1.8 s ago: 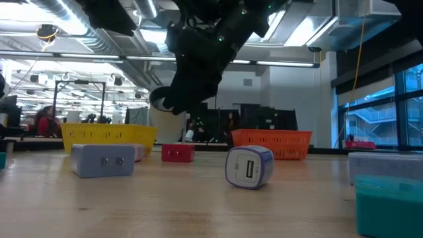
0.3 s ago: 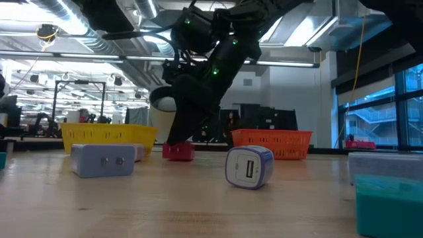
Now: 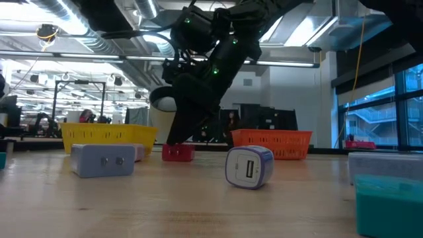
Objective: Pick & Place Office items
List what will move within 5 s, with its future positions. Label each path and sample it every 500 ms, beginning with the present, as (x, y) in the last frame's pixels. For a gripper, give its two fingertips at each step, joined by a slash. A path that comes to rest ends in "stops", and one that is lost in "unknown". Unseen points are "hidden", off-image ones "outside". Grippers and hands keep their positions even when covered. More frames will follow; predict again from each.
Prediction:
red charger: (178, 153) (181, 151) (183, 151) (187, 151) (188, 151) (188, 151) (188, 151) (189, 152) (190, 152) (191, 151) (187, 124)
robot's right gripper: (173, 148)/(181, 147) (176, 150)/(184, 146) (178, 151)/(185, 146) (182, 148)/(188, 141) (192, 129)/(184, 123) (196, 126)/(170, 117) (200, 146)/(174, 136) (200, 150)/(177, 142) (200, 160)/(180, 153) (196, 159)/(183, 154) (188, 129)/(179, 131)

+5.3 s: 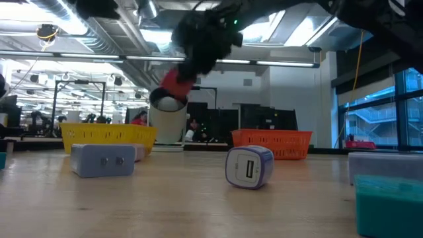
red charger: (178, 83) (188, 49) (204, 22) (228, 9) (250, 41) (258, 72) (272, 104) (272, 113) (275, 115) (278, 127) (275, 137)
robot's left gripper: (120, 18)/(118, 9) (116, 2)/outside (116, 1)/outside (116, 1)/outside (118, 7)/outside (128, 14)/(127, 4) (130, 28)/(130, 18) (133, 36)/(135, 28) stops
robot's right gripper: (177, 81)/(169, 89) (185, 24)/(176, 33) (205, 25)/(197, 36) (229, 2)/(220, 12) (255, 55)/(248, 68) (254, 72)/(249, 82) (267, 103)/(265, 110) (266, 114)/(267, 119) (274, 116)/(274, 120) (275, 134)/(275, 136) (272, 140)/(274, 141)

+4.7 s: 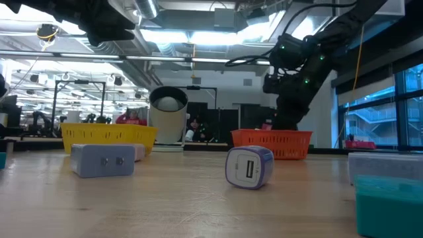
robot's left gripper: (135, 38)/(135, 29) (134, 40)/(134, 31) (134, 40)/(134, 30) (133, 40)/(132, 30) (133, 40)/(132, 30) (133, 39)/(131, 26) (132, 38)/(130, 24) (129, 45)/(126, 32) (128, 46)/(125, 33) (128, 45)/(125, 32) (127, 44)/(123, 30)
robot's right gripper: (271, 138)/(272, 140) (273, 142)/(277, 141) (261, 132)/(269, 136) (263, 105)/(271, 111) (286, 67)/(293, 81) (345, 61)/(345, 90) (375, 101)/(370, 120) (384, 102)/(377, 117) (403, 153)/(393, 152) (406, 153)/(394, 155) outside/(403, 157)

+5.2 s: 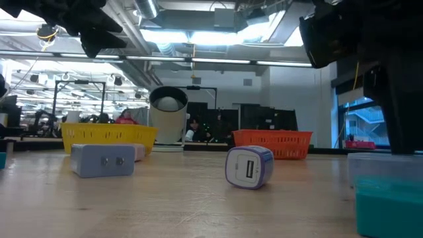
white charger: (389, 172) (390, 172) (391, 172) (387, 169) (330, 65) (301, 37) (294, 65) (282, 87) (270, 110) (258, 132) hidden
robot's left gripper: (126, 46)/(122, 32) (124, 50)/(120, 37) (124, 50)/(120, 37) (124, 50)/(120, 37) (123, 41)/(117, 26) (121, 24)/(114, 8) (124, 17)/(118, 1) (135, 38)/(134, 28) (144, 47)/(144, 38) (145, 50)/(145, 41) (145, 48)/(144, 38)
robot's right gripper: (415, 148)/(402, 157) (395, 182)/(396, 182) (404, 199)/(398, 192) (392, 180)/(386, 179) (318, 71)/(322, 81) (296, 25)/(301, 38) (286, 64)/(289, 75) (263, 73)/(267, 84) (253, 113)/(260, 120) (253, 133)/(260, 138) (247, 121)/(255, 129)

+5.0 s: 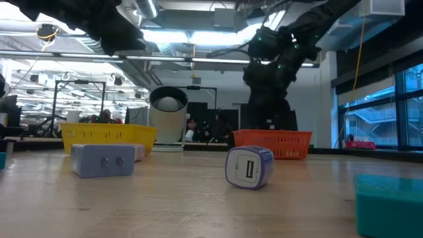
small teal box: (1, 161) (1, 161) (1, 161) (1, 161) (1, 161) (1, 161) (3, 161) (7, 159) (17, 129) (104, 8) (121, 21)
robot's left gripper: (145, 47)/(143, 37) (126, 14)/outside (75, 28)/(51, 4) (34, 85)/outside (16, 122)/outside (5, 158)/outside (13, 160)/outside (3, 160)/outside (14, 135)/outside (115, 2)/outside (126, 26)/(123, 19)
robot's right gripper: (246, 119)/(254, 127) (250, 96)/(257, 102) (249, 90)/(256, 96) (247, 88)/(255, 94) (247, 86)/(255, 91) (247, 85)/(255, 91) (247, 85)/(255, 91) (247, 84)/(254, 90) (247, 84)/(254, 90) (247, 85)/(254, 89) (269, 81)/(278, 82)

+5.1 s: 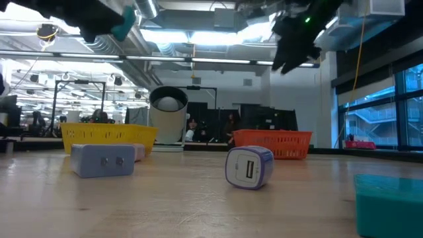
small teal box: (124, 23) (125, 55) (126, 88) hidden hidden hidden hidden hidden hidden hidden hidden
robot's left gripper: (127, 31)/(125, 23) (131, 62)/(131, 56) (133, 94)/(133, 90) (117, 97)/(116, 93) (105, 128)/(102, 126) (110, 135)/(107, 133) (114, 134)/(110, 134) (116, 133)/(114, 133) (120, 127)/(117, 122) (156, 49)/(151, 38) (135, 46)/(131, 31)
robot's right gripper: (272, 73)/(281, 76) (295, 51)/(297, 65) (294, 49)/(295, 65) (294, 48)/(295, 64) (294, 48)/(295, 64) (295, 49)/(295, 65) (296, 49)/(295, 65) (296, 49)/(295, 65) (296, 49)/(295, 65) (283, 50)/(285, 64) (243, 56)/(243, 68)

